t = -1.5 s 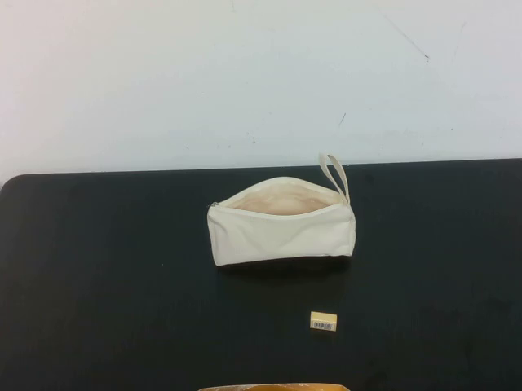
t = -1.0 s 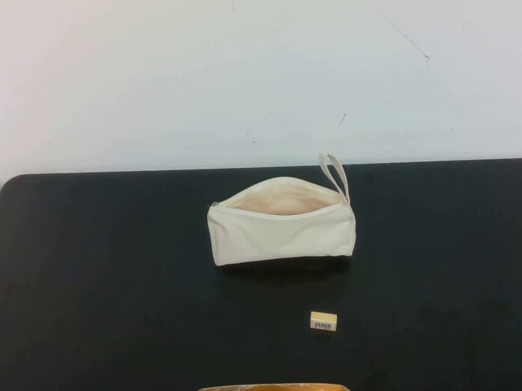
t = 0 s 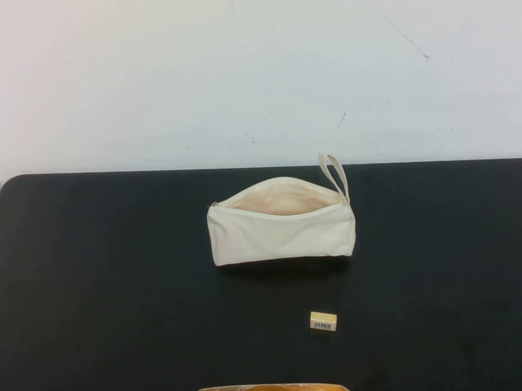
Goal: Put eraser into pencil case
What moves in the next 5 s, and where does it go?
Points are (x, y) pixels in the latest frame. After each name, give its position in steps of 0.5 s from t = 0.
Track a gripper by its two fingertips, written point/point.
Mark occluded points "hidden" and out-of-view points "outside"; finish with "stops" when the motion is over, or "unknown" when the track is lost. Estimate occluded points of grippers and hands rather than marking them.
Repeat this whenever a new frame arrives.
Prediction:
small yellow eraser: (323, 321) (323, 321) (323, 321) (323, 321) (323, 321) (323, 321) (323, 321) (310, 310) (288, 292) (259, 238) (278, 205)
robot's right gripper: outside outside outside outside outside (393, 282)/(393, 282) (324, 315)/(336, 291) (323, 329)/(333, 301) (323, 330)/(326, 322) (258, 248)/(261, 241) (260, 176)/(271, 160)

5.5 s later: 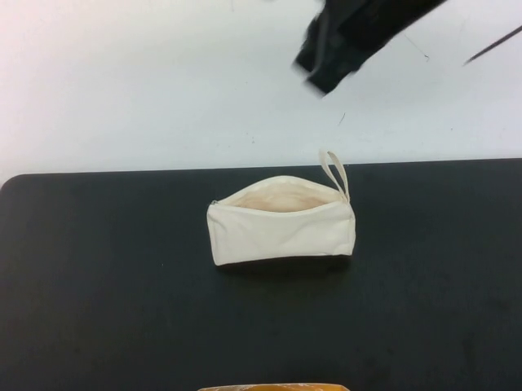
robot's right gripper: (304, 65)/(310, 55) outside outside outside outside outside outside outside outside outside outside

